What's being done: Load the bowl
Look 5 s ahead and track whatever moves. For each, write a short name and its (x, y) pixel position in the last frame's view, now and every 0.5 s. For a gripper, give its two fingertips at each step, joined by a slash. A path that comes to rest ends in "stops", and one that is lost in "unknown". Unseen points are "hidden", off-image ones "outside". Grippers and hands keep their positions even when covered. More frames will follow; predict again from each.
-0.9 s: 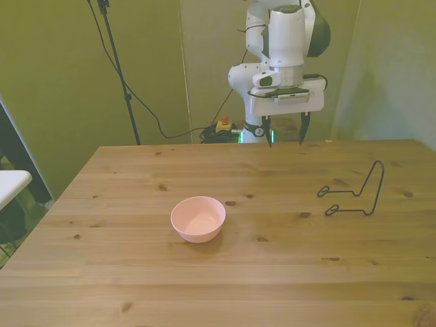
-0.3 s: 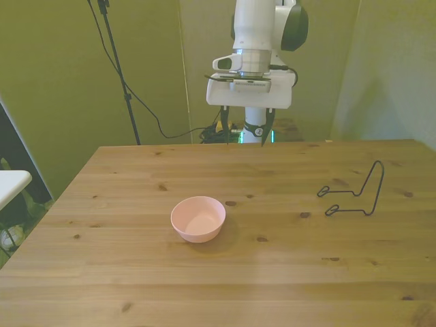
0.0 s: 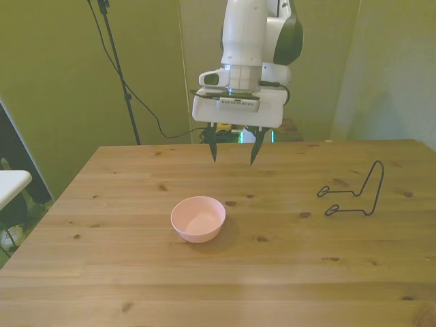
pink bowl: (198, 219) (198, 219) (198, 219) (198, 219) (196, 219) (217, 214) (265, 185) (314, 171) (339, 168) (349, 171) (353, 177)
gripper: (218, 156)/(250, 159) (214, 195)/(247, 201) (207, 216)/(240, 224) (211, 216)/(235, 222) (216, 219)/(224, 221) (233, 216)/(233, 216) (302, 162)/(302, 162) (333, 159)/(333, 159) (356, 147)/(356, 147) (364, 151)/(364, 151) (366, 158)/(366, 158)

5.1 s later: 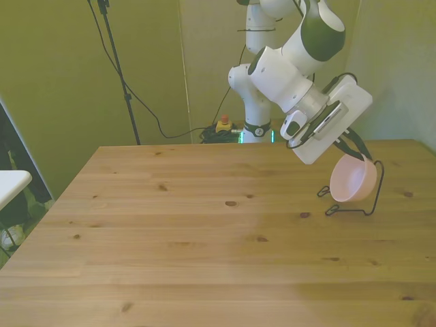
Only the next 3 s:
pink bowl: (354, 178) (352, 180) (349, 181) (353, 182) (354, 184) (354, 186) (355, 187)
gripper: (366, 158)/(366, 158) (364, 161)/(364, 161) (362, 163)/(362, 163) (365, 162)/(365, 162) (364, 163)/(364, 163) (366, 166)/(367, 164) (362, 157)/(375, 143)

